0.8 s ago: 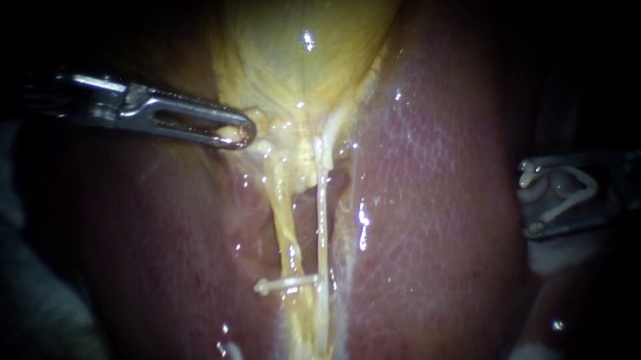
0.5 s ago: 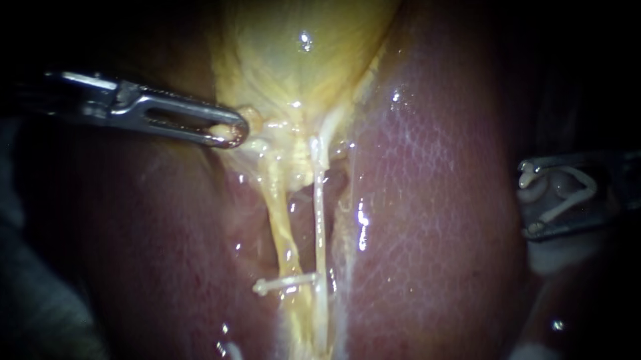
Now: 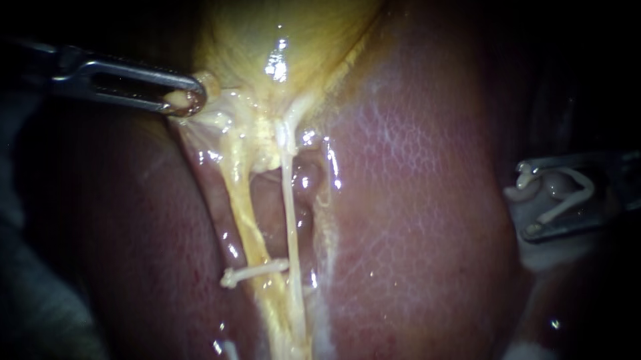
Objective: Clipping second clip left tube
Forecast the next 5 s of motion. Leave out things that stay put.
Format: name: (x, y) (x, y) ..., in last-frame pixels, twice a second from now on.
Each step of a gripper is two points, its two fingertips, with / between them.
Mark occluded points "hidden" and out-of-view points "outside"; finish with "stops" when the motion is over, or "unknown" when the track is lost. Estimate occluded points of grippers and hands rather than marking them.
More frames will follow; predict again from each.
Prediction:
white surgical clip: (555, 192) (475, 231) (384, 259) (324, 258) (304, 251) (300, 250) (274, 256) (251, 266) stops
right gripper: (518, 166)/(524, 235) (438, 204)/(444, 274) (349, 233)/(353, 301) (289, 236)/(289, 302) (273, 230)/(270, 289) (268, 231)/(268, 286) (243, 237)/(238, 290) (221, 248)/(220, 301) (215, 255)/(216, 297) (214, 260)/(213, 289) (212, 266)/(211, 280)

